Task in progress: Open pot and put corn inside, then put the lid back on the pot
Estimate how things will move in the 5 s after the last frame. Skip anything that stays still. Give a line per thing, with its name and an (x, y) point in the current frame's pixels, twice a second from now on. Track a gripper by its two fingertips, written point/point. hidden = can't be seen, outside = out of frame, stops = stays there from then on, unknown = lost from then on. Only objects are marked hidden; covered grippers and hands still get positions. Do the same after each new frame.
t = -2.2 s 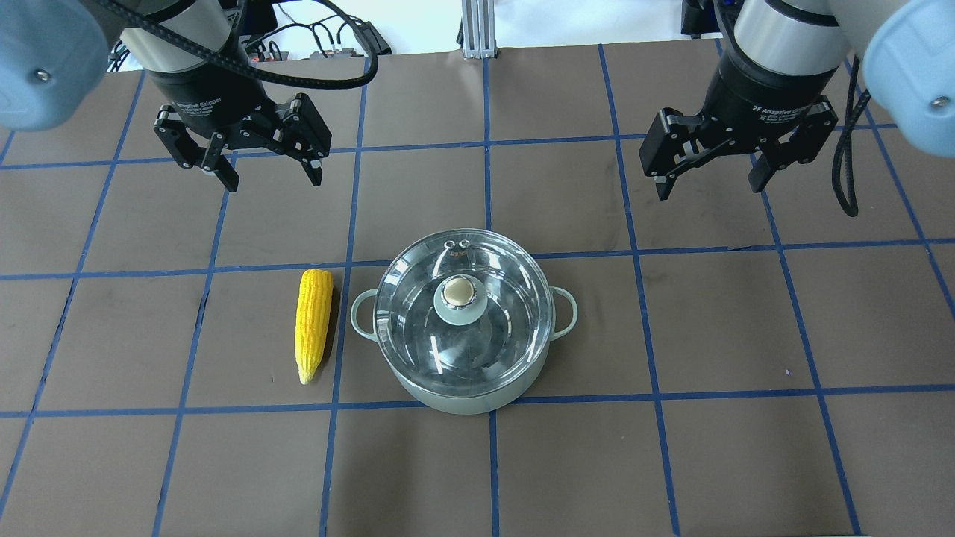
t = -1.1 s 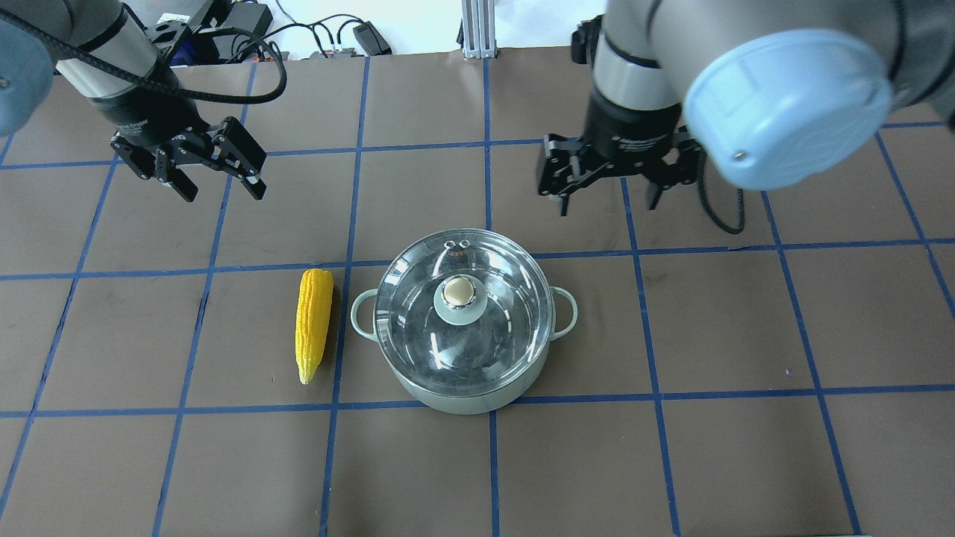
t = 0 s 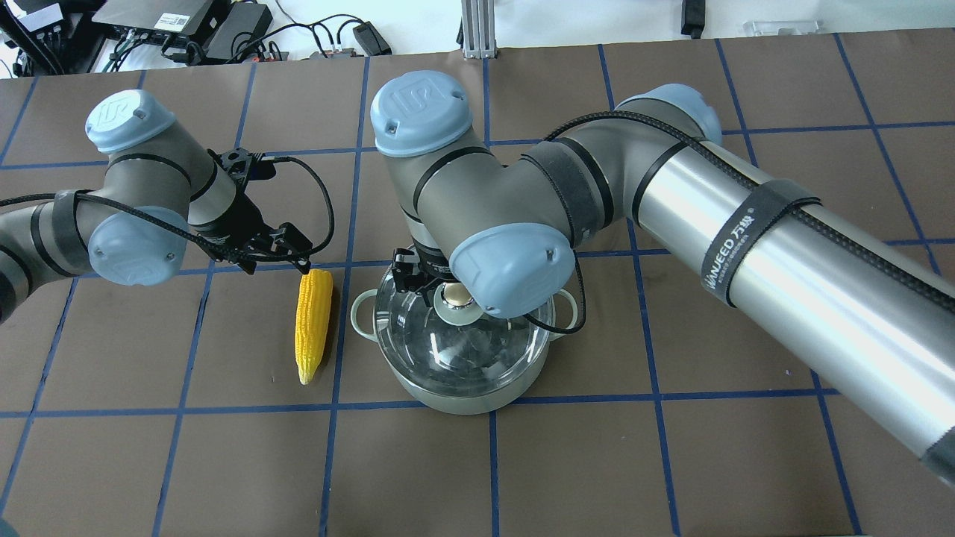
yellow corn cob: (313, 324) (313, 324) (313, 324) (313, 324) (299, 307) (259, 264) (299, 256) (386, 282) (422, 318) (448, 330) (458, 330)
glass pot lid with knob: (463, 310) (463, 310) (462, 309) (467, 297) (529, 260) (661, 201) (692, 216) (707, 237) (705, 228) stops
robot's left gripper: (256, 270)/(306, 269) (263, 287)/(313, 286) (276, 315)/(324, 313) (293, 323)/(338, 320) (304, 323)/(327, 321) (263, 272)/(283, 269) (275, 211)/(301, 206) (380, 267)/(405, 264) (413, 305)/(435, 301) (439, 319)/(461, 314) (444, 318)/(468, 313)
robot's right gripper: (434, 303)/(500, 303) (434, 301)/(494, 302) (445, 300)/(480, 301) (440, 292)/(478, 293) (508, 235)/(550, 238) (653, 181)/(696, 183) (689, 212)/(734, 211) (693, 219)/(739, 218) (686, 207)/(732, 204) stops

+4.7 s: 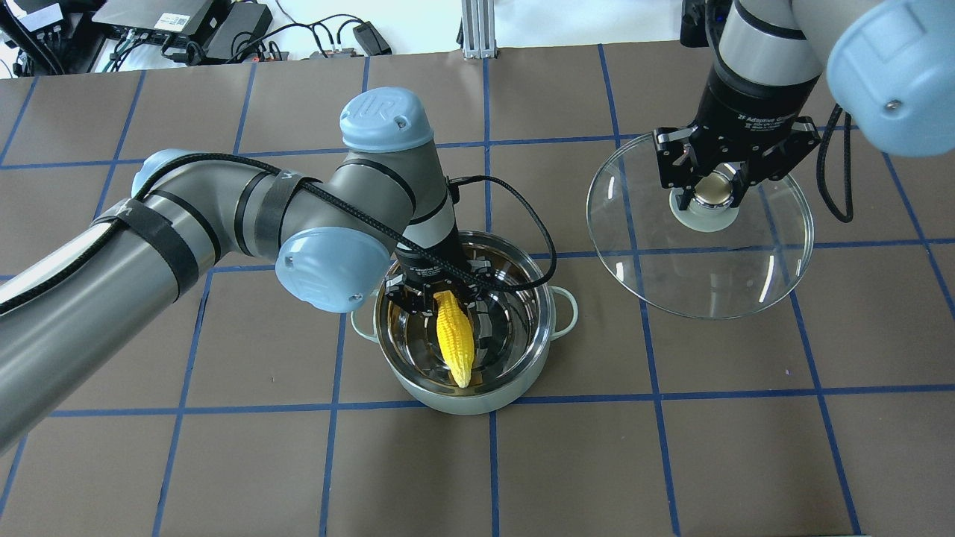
glass pot lid with knob: (700, 222) (700, 222) (698, 223) (666, 230) (567, 260) (468, 290) (457, 301) (456, 306) stops
robot's left gripper: (442, 321)/(464, 316) (441, 314)/(477, 306) (430, 306)/(490, 293) (397, 268)/(463, 256) (227, 181)/(304, 167) (154, 149)/(240, 139) (161, 144)/(245, 133) stops
robot's right gripper: (684, 206)/(730, 204) (684, 206)/(729, 203) (683, 205)/(729, 203) (651, 211)/(697, 209) (506, 238)/(547, 238) (442, 276)/(478, 277) (433, 296)/(468, 298) (436, 299)/(470, 301) (437, 302)/(472, 304) stops

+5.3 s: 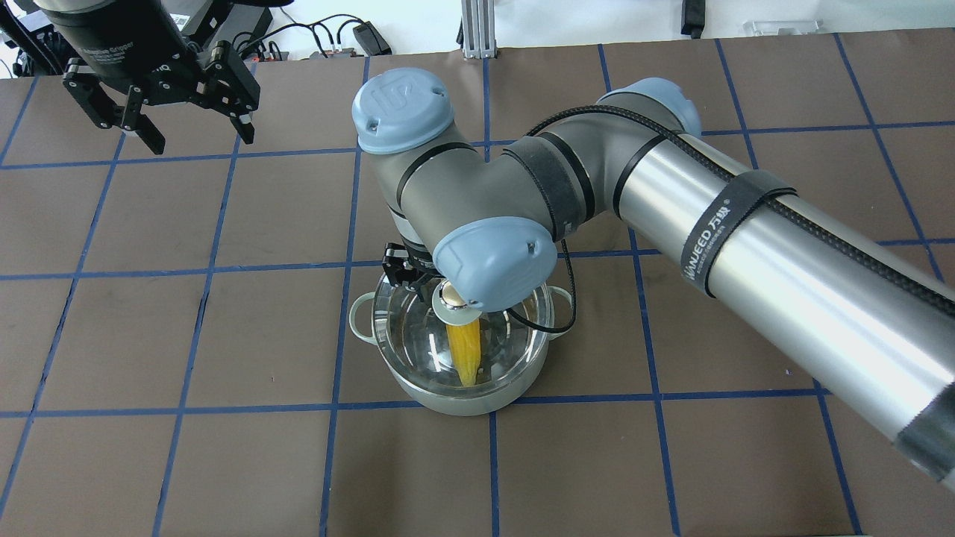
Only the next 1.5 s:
robot's right gripper: (431, 299)/(488, 302) (444, 251)/(517, 253) (616, 167)/(700, 165) (664, 173)/(750, 166)

